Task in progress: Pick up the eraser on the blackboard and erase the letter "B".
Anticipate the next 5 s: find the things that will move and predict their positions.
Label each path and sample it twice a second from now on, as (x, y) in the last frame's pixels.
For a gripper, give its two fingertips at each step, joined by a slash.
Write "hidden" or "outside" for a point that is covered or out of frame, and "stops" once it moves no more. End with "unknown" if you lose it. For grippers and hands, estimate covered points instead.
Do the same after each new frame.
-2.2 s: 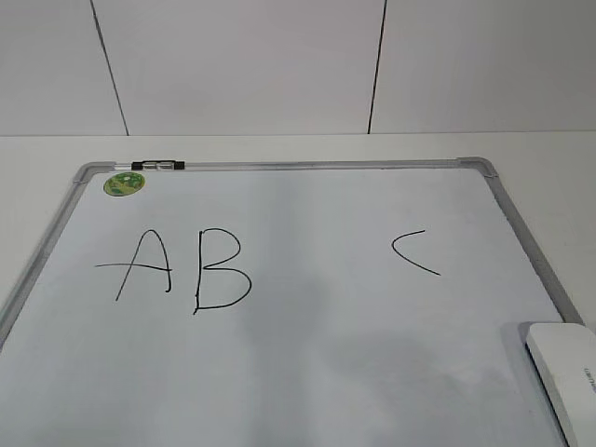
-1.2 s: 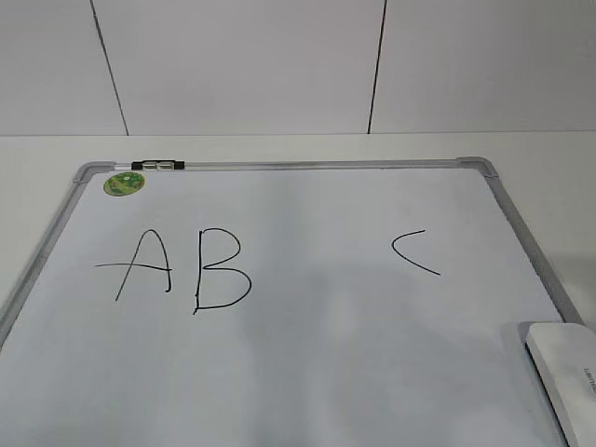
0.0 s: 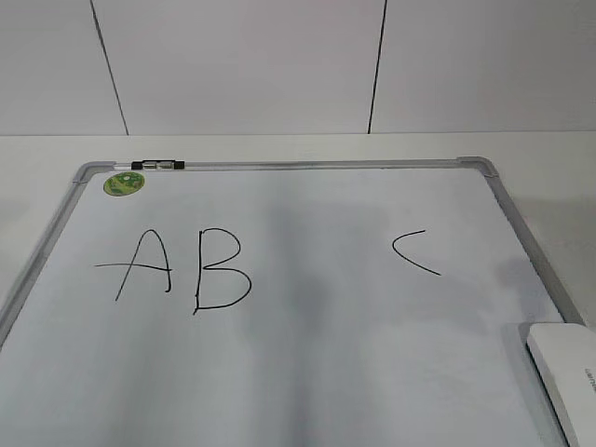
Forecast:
robot's left gripper: outside outside (34, 240)/(55, 241) (66, 241)/(85, 242) (71, 246)/(90, 247) (82, 248)/(85, 248) stops
robot's right gripper: outside outside outside outside outside outside outside (593, 389)/outside (566, 395)/outside (557, 385)/outside (555, 383)/outside

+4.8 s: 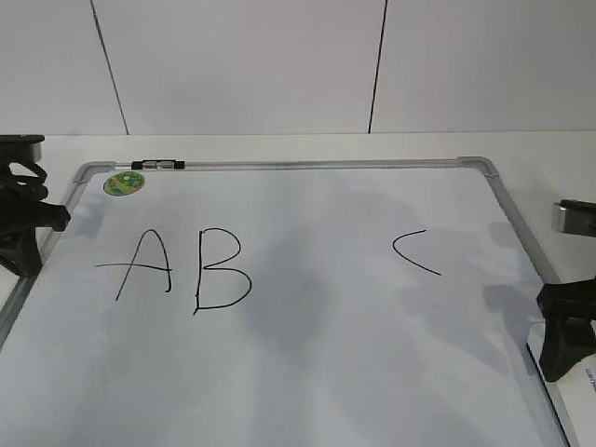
white whiteboard eraser: (579, 389) (579, 389) (582, 389) (585, 388) (583, 373) (535, 285) (407, 223) (311, 271) (296, 282) (281, 294) (259, 299)
robot's right gripper: (556, 383)/outside (554, 384)/outside (555, 407)/outside (560, 402)/outside (566, 409)/outside (523, 274)/(582, 281) (366, 215)/(415, 208) (272, 285)/(315, 265) (254, 301)/(295, 279) (247, 308)/(286, 282) (210, 343)/(247, 306)

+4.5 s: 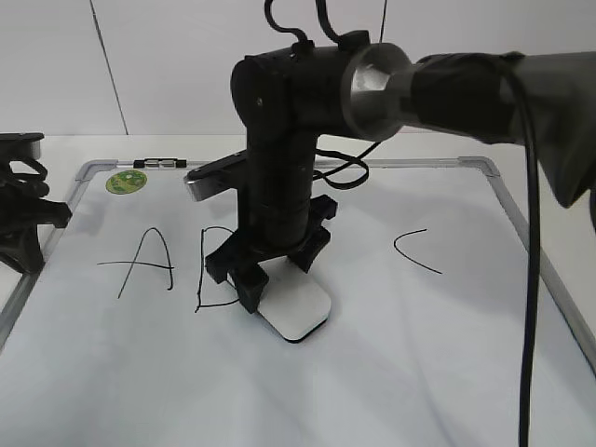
white whiteboard eraser: (280, 294) (258, 299) (235, 304) (237, 291) (254, 268) (270, 245) (253, 254) (238, 263) (231, 267) (236, 259) (255, 241)
robot's right gripper: (246, 309)/(284, 282) (210, 343)/(248, 306) (203, 326)/(242, 292) (241, 271)/(278, 250) (270, 248)/(306, 230) (244, 255)/(280, 233) (222, 266)/(260, 245) (206, 275)/(245, 253) (206, 278)/(245, 255) (221, 256)/(260, 239) (252, 232)/(289, 218)

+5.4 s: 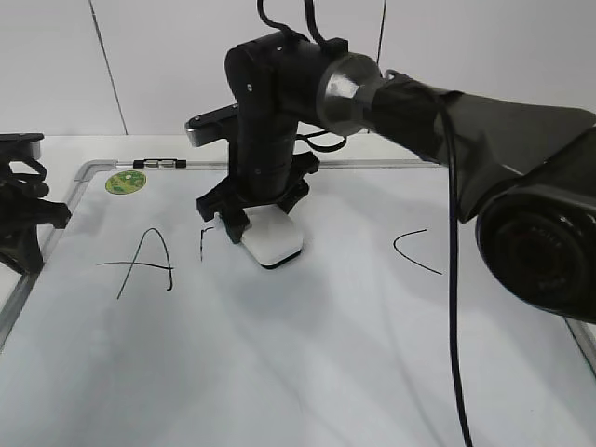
white whiteboard eraser: (262, 231) (229, 250) (220, 257) (232, 247) (262, 226) (270, 215) (251, 210) (244, 255) (240, 266) (237, 278) (236, 281)
robot's right gripper: (235, 245)/(271, 226) (202, 264)/(240, 241) (189, 272)/(228, 249) (195, 269)/(235, 247) (248, 228)/(288, 220) (253, 213)/(294, 206) (208, 217)/(253, 204) (210, 261)/(254, 243) (205, 285)/(249, 264) (210, 287)/(253, 265) (213, 286)/(255, 263)

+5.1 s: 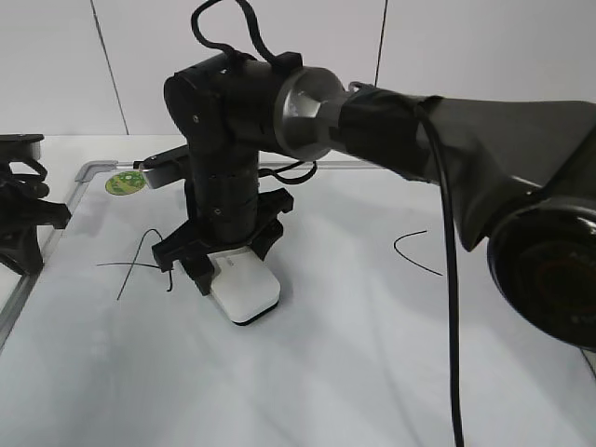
white whiteboard eraser: (236, 280) (252, 264) (265, 250) (234, 262) (231, 264) (251, 248) (271, 233) (294, 204) (347, 155) (444, 168) (536, 216)
robot's right gripper: (214, 286)/(256, 262) (252, 253)/(292, 237) (238, 254)/(278, 235) (205, 265)/(247, 244) (198, 269)/(240, 248) (216, 255)/(258, 240) (255, 230)/(294, 221) (265, 201)/(305, 192) (305, 152)/(349, 142) (443, 155)/(496, 143) (505, 224)/(562, 212)

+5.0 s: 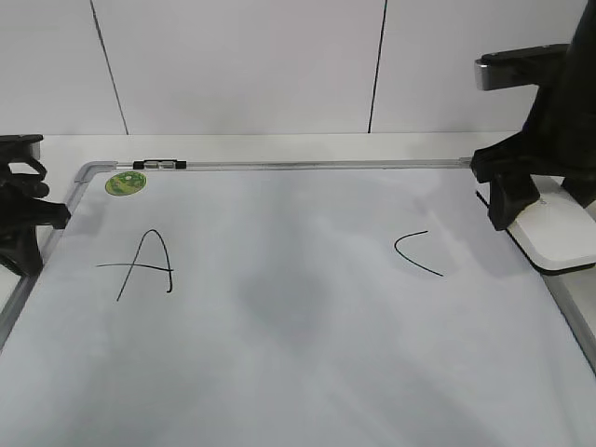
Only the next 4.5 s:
white whiteboard eraser: (543, 220) (560, 221) (532, 243) (530, 249) (527, 256) (525, 262) stops
robot's left gripper: (86, 253)/(87, 253) (86, 253)/(87, 253) (86, 254)/(87, 254) (86, 254)/(87, 254) (86, 254)/(87, 254) (86, 254)/(88, 254) (87, 255)/(88, 255) (87, 255)/(88, 255) (69, 258)/(98, 259) (63, 231)/(96, 232)
robot's right gripper: (503, 224)/(560, 212) (533, 220)/(591, 215) (501, 242)/(552, 236) (497, 257)/(547, 251) (495, 266)/(547, 260) (497, 270)/(551, 265) (505, 254)/(561, 249) (491, 196)/(549, 195) (484, 171)/(543, 174) (503, 112)/(567, 120)

